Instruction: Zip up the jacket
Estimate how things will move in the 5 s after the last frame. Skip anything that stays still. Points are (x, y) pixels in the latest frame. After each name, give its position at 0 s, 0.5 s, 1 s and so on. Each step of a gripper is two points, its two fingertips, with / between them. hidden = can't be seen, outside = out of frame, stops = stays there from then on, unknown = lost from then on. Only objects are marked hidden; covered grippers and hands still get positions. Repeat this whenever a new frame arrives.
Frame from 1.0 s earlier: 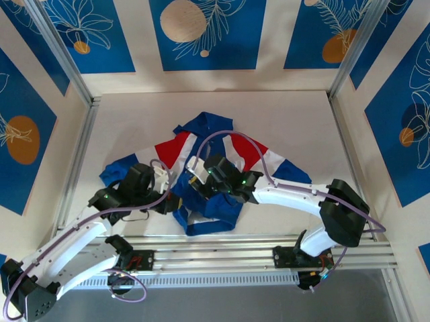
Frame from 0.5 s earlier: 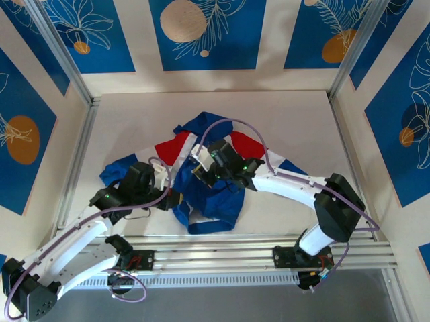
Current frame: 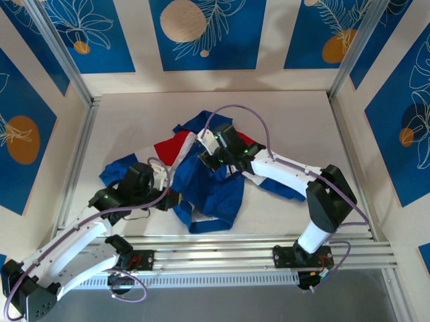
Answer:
blue, red and white jacket: (206, 172) (205, 171) (206, 170) (207, 170) (207, 168) (206, 165) (207, 162) stops
robot's left gripper: (180, 198)/(181, 198) (177, 202)/(177, 202) (176, 203)/(176, 203) (175, 205)/(176, 205) (176, 202)/(176, 202) (177, 202)/(177, 202) (182, 197)/(182, 197) (164, 198)/(175, 198) (149, 175)/(169, 177) (127, 155)/(154, 157) (120, 160)/(145, 161)
robot's right gripper: (205, 155)/(205, 155) (212, 140)/(213, 139) (213, 129)/(213, 129) (215, 116)/(215, 116) (213, 115)/(213, 115) (209, 115)/(209, 114) (217, 107)/(219, 105) (228, 98)/(236, 94) (237, 126)/(247, 122) (256, 149)/(272, 144) (275, 153)/(298, 153)

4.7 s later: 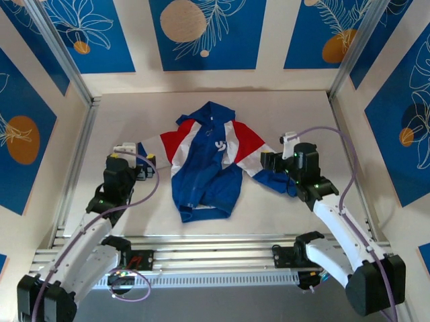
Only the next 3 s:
robot's left gripper: (122, 154)/(148, 155) (122, 161)/(147, 162) (123, 158)/(146, 158) (128, 156)/(151, 157) (130, 153)/(152, 155) stops
robot's right gripper: (265, 152)/(284, 149) (276, 155)/(299, 156) (278, 154)/(300, 156) (274, 151)/(296, 151) (271, 152)/(292, 151) stops

